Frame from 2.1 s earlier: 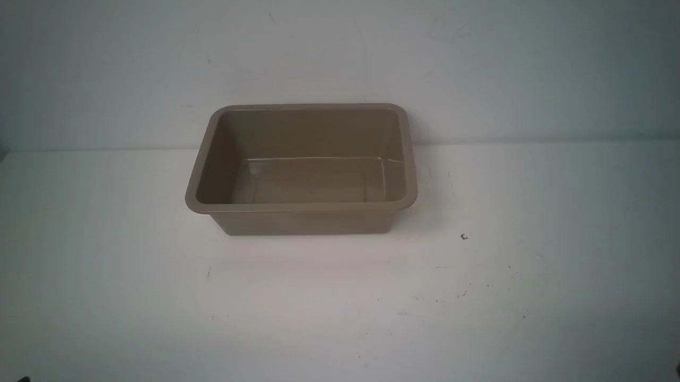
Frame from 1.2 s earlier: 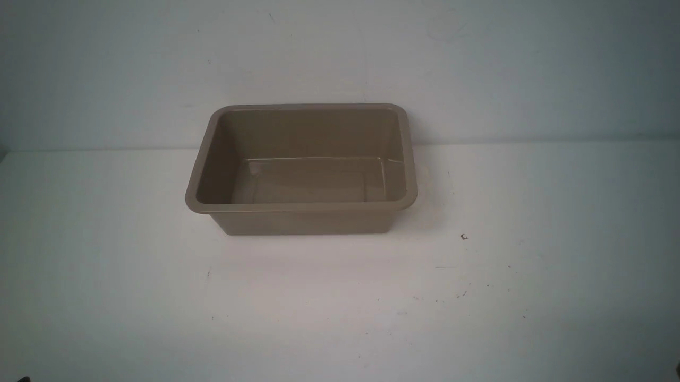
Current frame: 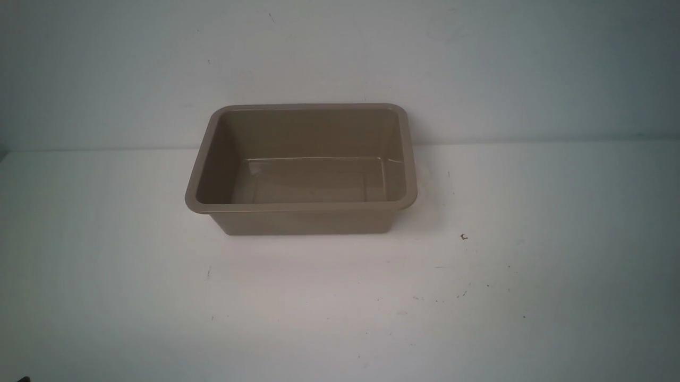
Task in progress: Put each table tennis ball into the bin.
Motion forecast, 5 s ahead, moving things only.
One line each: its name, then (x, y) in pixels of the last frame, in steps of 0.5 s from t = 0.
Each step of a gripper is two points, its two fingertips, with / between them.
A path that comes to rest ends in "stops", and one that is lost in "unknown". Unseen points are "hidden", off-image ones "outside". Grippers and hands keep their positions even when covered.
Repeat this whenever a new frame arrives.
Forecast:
robot's left gripper: outside outside outside (53, 364)/(92, 361) (22, 313)/(65, 319) (76, 258)/(123, 271) (72, 240)/(121, 256) stops
robot's right gripper: outside outside outside outside outside (611, 237)/(660, 207) (504, 189)/(531, 158) (460, 213)/(481, 184) (423, 217)/(440, 185) (411, 217)/(425, 190) (408, 209)/(422, 181)

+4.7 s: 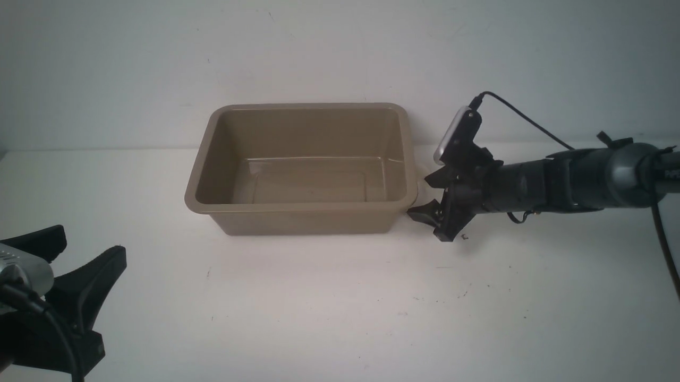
white table tennis ball: (414, 193) (414, 193) (414, 193) (425, 160) (396, 141) (374, 166) (373, 198) (370, 181) (371, 169) stops
white table tennis ball: (418, 176) (418, 176) (418, 176) (418, 176) (418, 176) hidden (418, 176) (418, 176) (418, 174) (415, 173) (460, 90)
white table tennis ball: hidden hidden hidden hidden hidden (189, 201) (194, 207) (199, 211) (202, 214) stops
robot's right gripper: (410, 212)/(424, 184) (403, 216)/(417, 187) (402, 206)/(411, 187) (417, 172)/(427, 153) (391, 150)/(399, 129) (369, 175)/(378, 152) (447, 128)/(466, 96) (427, 187)/(441, 158) (411, 180)/(423, 151) (406, 186)/(415, 166) (449, 105)/(462, 85)

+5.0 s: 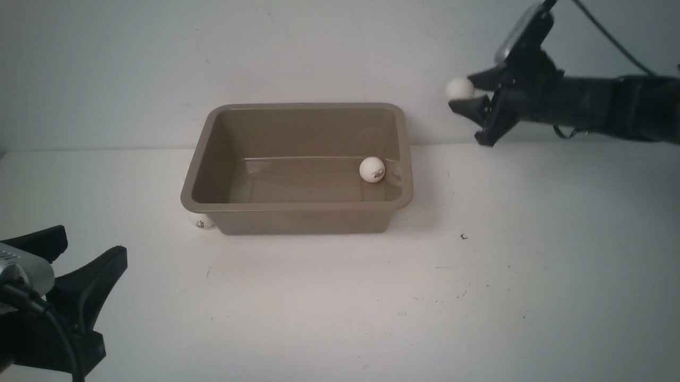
white table tennis ball: (372, 170) (368, 176) (370, 181) (369, 173) (368, 162) (367, 155) stops
white table tennis ball: (460, 90) (362, 133) (350, 192) hidden hidden hidden hidden hidden hidden hidden hidden
robot's left gripper: (70, 237)/(120, 254) (69, 236)/(119, 254) (75, 241)/(125, 259) (75, 241)/(125, 259) (76, 241)/(125, 258) (83, 243)/(131, 260) (93, 249)/(139, 267) (88, 245)/(135, 262) (77, 237)/(126, 254) (83, 240)/(131, 258) (88, 242)/(135, 259)
robot's right gripper: (449, 105)/(462, 85) (357, 141)/(368, 122) (350, 144)/(366, 121) outside outside outside outside outside (664, 359)/outside (672, 365)/outside (671, 366)/outside

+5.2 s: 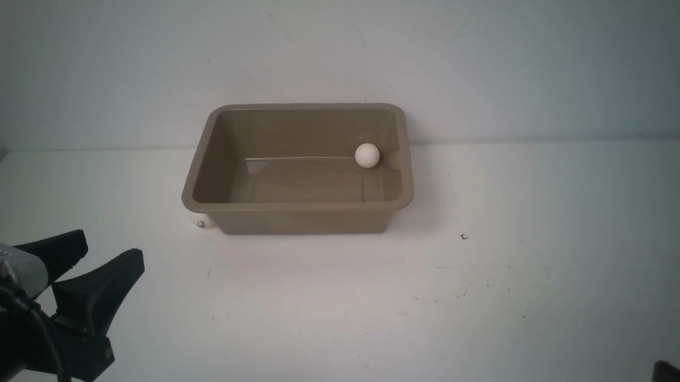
robot's left gripper: (89, 241)/(135, 257) (93, 243)/(139, 260) (94, 244)/(140, 261) (95, 244)/(141, 260) (95, 244)/(141, 260) (34, 209)/(87, 217) (163, 207)/(199, 230) (111, 192)/(140, 227) (139, 205)/(163, 231) (161, 190)/(179, 208) (169, 214)/(185, 231)
robot's right gripper: (671, 367)/outside (669, 330)/outside (638, 377)/outside outside outside outside stops

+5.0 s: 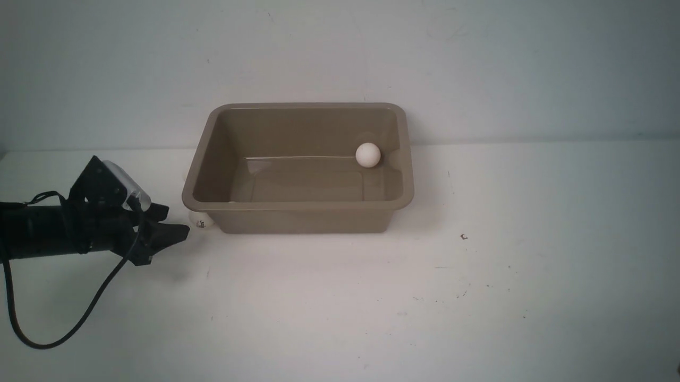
white table tennis ball: (203, 219) (203, 216) (204, 213) (174, 209) (212, 198) (250, 187) (279, 181) (300, 187) (312, 196) stops
robot's left gripper: (169, 214)/(185, 231) (194, 208)/(210, 227) (197, 206)/(209, 222) (157, 204)/(169, 221) (191, 129)/(202, 146) (240, 116)/(258, 135) (171, 104)/(191, 118) (149, 125)/(166, 141) (167, 163)/(183, 182) (197, 162)/(213, 180) (194, 160)/(210, 179)

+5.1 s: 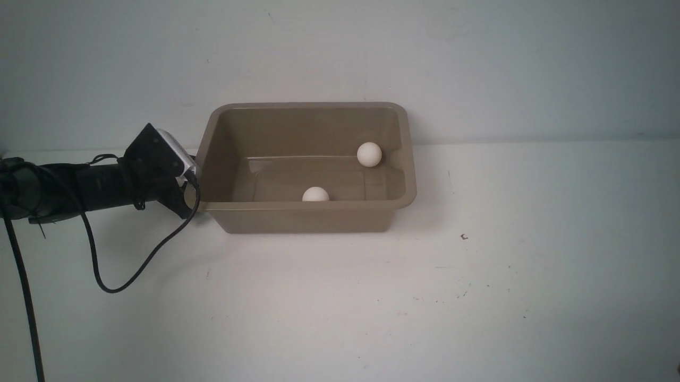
tan plastic bin: (302, 167) (310, 170) (312, 170) (312, 170) (312, 170) (317, 170) (336, 170) stops
white table tennis ball: (369, 154) (375, 158) (381, 159) (381, 159) (381, 159) (383, 159) (389, 159) (383, 161) (377, 162) stops
white table tennis ball: (316, 199) (320, 201) (324, 204) (323, 203) (322, 202) (324, 202) (335, 201) (339, 200) (341, 200) (337, 201) (335, 203)
robot's left gripper: (200, 164)/(216, 183) (215, 169)/(225, 184) (182, 154)/(182, 154) (181, 142)/(195, 163) (201, 151)/(218, 171) (211, 151)/(228, 172) (223, 151)/(240, 173) (221, 144)/(239, 163) (212, 149)/(226, 161) (219, 110)/(232, 124) (265, 101)/(274, 118)

